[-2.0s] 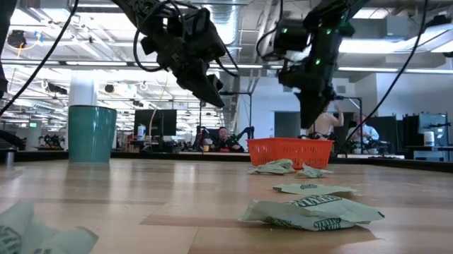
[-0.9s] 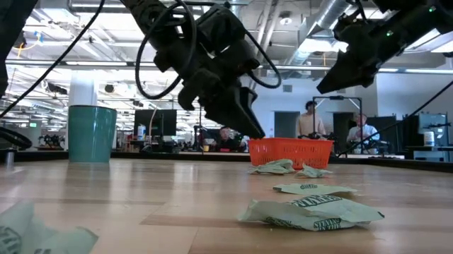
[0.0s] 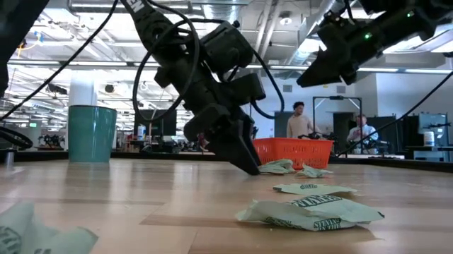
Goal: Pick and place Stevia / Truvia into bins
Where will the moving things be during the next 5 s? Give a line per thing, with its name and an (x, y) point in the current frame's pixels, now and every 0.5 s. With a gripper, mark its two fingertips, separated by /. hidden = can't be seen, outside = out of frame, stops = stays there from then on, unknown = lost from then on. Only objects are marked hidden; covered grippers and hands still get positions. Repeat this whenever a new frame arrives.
green Stevia packet: (266, 169) (269, 168) (272, 137) (273, 108) (270, 114) (276, 116) hidden hidden hidden hidden hidden
robot's left gripper: (261, 172)/(257, 176) (259, 176)/(257, 177) (259, 152)/(259, 152) (264, 113)/(264, 113) (265, 116)/(265, 115) (267, 118)/(268, 117) (236, 119)/(235, 117) (209, 122)/(206, 119) (215, 118)/(212, 116) (224, 114)/(221, 111) (224, 113)/(222, 111)
robot's right gripper: (297, 83)/(300, 85) (296, 82)/(299, 84) (296, 82)/(299, 84) (296, 81)/(299, 84) (296, 81)/(299, 83) (294, 94)/(297, 95) (296, 85)/(296, 90) (326, 86)/(321, 93) (328, 148)/(323, 148) (328, 177)/(316, 174) (315, 179)/(309, 176)

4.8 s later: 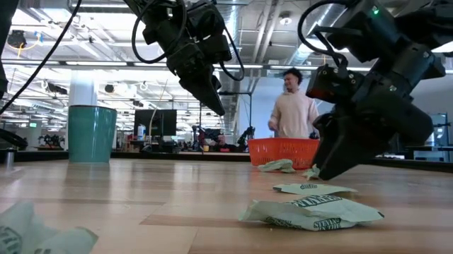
green Stevia packet: (316, 172) (313, 172) (300, 132) (292, 102) hidden hidden hidden hidden hidden hidden hidden
green Stevia packet: (276, 165) (276, 165) (276, 165) (276, 165) (276, 165) (276, 165) (278, 166) (279, 167) (269, 168) (260, 168) (254, 169)
robot's left gripper: (224, 113)/(222, 111) (224, 113)/(222, 111) (225, 113)/(223, 110) (231, 109)/(229, 106) (247, 106)/(243, 101) (266, 148)/(263, 149) (271, 166)/(270, 170) (267, 172)/(266, 173) (256, 175)/(256, 175) (248, 161)/(248, 161) (252, 159)/(249, 162)
robot's right gripper: (318, 179)/(309, 176) (312, 178)/(311, 177) (302, 122)/(302, 122) (292, 115)/(293, 115) (294, 116)/(298, 116) (295, 112)/(299, 113) stops

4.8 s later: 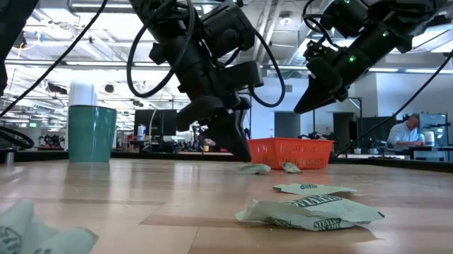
green Stevia packet: (254, 169) (254, 169) (254, 169) (255, 164) (258, 153) (271, 123) hidden hidden hidden hidden hidden
robot's left gripper: (251, 160)/(250, 160) (257, 154)/(250, 161) (254, 169)/(246, 175) (247, 173)/(246, 174) (255, 149)/(255, 149) (279, 112)/(279, 112) (271, 115)/(271, 115) (251, 117)/(251, 117) (225, 106)/(223, 104) (209, 109)/(207, 109) (203, 118)/(201, 117)
robot's right gripper: (295, 111)/(298, 112) (295, 111)/(298, 112) (294, 111)/(298, 112) (295, 111)/(298, 113) (294, 110)/(298, 111) (296, 111)/(300, 111) (296, 111)/(300, 111) (295, 109)/(300, 111) (292, 90)/(298, 96) (294, 126)/(304, 128) (286, 145)/(298, 147)

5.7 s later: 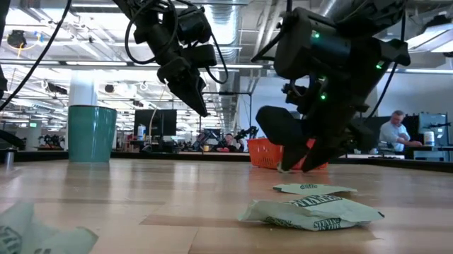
crumpled green Stevia packet: (286, 168) (292, 168) (305, 169) (306, 169) (307, 168) (300, 158) (295, 138) (290, 120) hidden hidden hidden
robot's left gripper: (207, 115)/(206, 115) (207, 115)/(206, 115) (208, 115)/(207, 114) (208, 115)/(207, 114) (208, 115)/(207, 114) (208, 115)/(207, 114) (208, 115)/(207, 114) (208, 115)/(207, 114) (209, 116)/(207, 115) (212, 108)/(207, 105) (213, 108)/(208, 105)
robot's right gripper: (284, 172)/(302, 172) (301, 173)/(314, 172) (299, 162)/(313, 163) (290, 172)/(312, 173) (300, 173)/(307, 174) (294, 151)/(296, 150) (293, 112)/(294, 112) (293, 121)/(294, 120) (294, 119)/(299, 113) (334, 81)/(339, 78) (444, 51)/(437, 64)

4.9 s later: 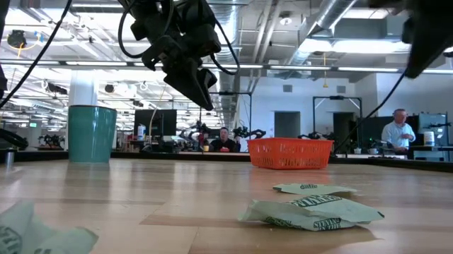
green Stevia packet: hidden hidden hidden hidden hidden hidden hidden hidden (367, 96) (318, 94) (293, 108)
robot's right gripper: (410, 71)/(409, 78) outside outside outside outside outside outside outside (428, 120)/(428, 119) (305, 78)/(305, 78) (296, 114)/(296, 114)

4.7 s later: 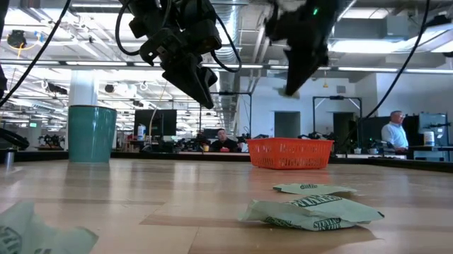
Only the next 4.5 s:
green Stevia packet: (289, 93) (296, 118) hidden hidden hidden hidden hidden hidden hidden hidden
robot's left gripper: (213, 106)/(207, 103) (216, 104)/(211, 100) (223, 95)/(217, 91) (233, 61)/(222, 54) (288, 122)/(276, 123) (289, 162)/(271, 170) (293, 158)/(277, 164) (309, 157)/(297, 163) (322, 196)/(313, 206) (309, 206)/(307, 210)
robot's right gripper: (290, 94)/(290, 94) (298, 120)/(298, 120) (293, 118)/(295, 119) (324, 111)/(326, 113) (336, 112)/(338, 114) (325, 92)/(328, 94) (321, 100)/(324, 102) (319, 97)/(322, 99) stops

